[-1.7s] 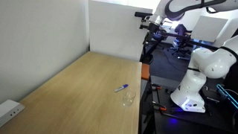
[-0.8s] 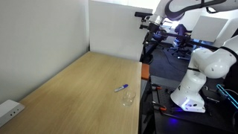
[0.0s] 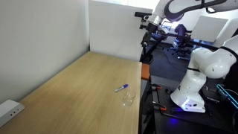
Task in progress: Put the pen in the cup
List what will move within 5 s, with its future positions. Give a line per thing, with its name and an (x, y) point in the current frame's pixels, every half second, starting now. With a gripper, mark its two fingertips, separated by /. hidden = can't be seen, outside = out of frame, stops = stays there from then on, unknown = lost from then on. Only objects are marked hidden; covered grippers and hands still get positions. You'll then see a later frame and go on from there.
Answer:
gripper: (141, 44)/(142, 47) (135, 48)/(137, 51) (133, 54)/(137, 59) (133, 61)/(139, 65) (129, 64)/(134, 70) (128, 69)/(133, 75) (127, 73)/(132, 80) (126, 75)/(132, 82) (126, 76)/(132, 82) (124, 77)/(130, 83) (120, 79)/(127, 85)

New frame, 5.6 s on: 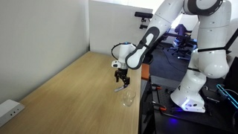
gray marker pen with blue cap: (121, 88) (121, 88) (120, 87) (118, 86) (116, 84) (115, 84) (114, 83) (114, 83) (114, 83) (116, 84) (118, 82)
gripper: (117, 82)/(124, 87) (118, 85)/(122, 88) (119, 86)/(121, 87) (118, 86)/(119, 87) (115, 83)/(117, 85) (115, 83)/(117, 85) (114, 83)/(116, 85) (113, 82)/(116, 83) (113, 82)/(116, 84) (115, 84)/(117, 85) (116, 83)/(119, 84)

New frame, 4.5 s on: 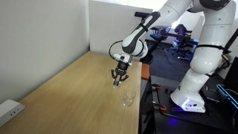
gray marker pen with blue cap: (116, 84) (118, 82) (118, 81) (119, 81) (120, 82) (119, 81) (119, 79) (123, 79) (127, 81) (130, 82) (131, 85)
gripper: (114, 84)/(117, 85) (116, 83)/(119, 84) (116, 82)/(119, 83) (118, 83)/(121, 84) (118, 83)/(121, 84) (117, 83)/(120, 83) (116, 81)/(119, 81) (120, 81)/(124, 81) (126, 81)/(129, 81) (128, 84)/(132, 84) (129, 87)/(133, 87)

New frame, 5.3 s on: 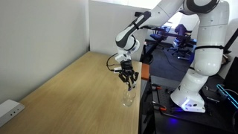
gray marker pen with blue cap: (132, 87) (131, 92) (130, 97) stops
gripper: (130, 88)/(133, 88) (131, 90)/(134, 89) (129, 90)/(137, 89) (126, 89)/(139, 87) (125, 86)/(138, 85) (124, 81)/(137, 81) (115, 75)/(129, 78) (104, 73)/(117, 79) (98, 69)/(109, 77) (96, 64)/(104, 74) (93, 51)/(97, 60)

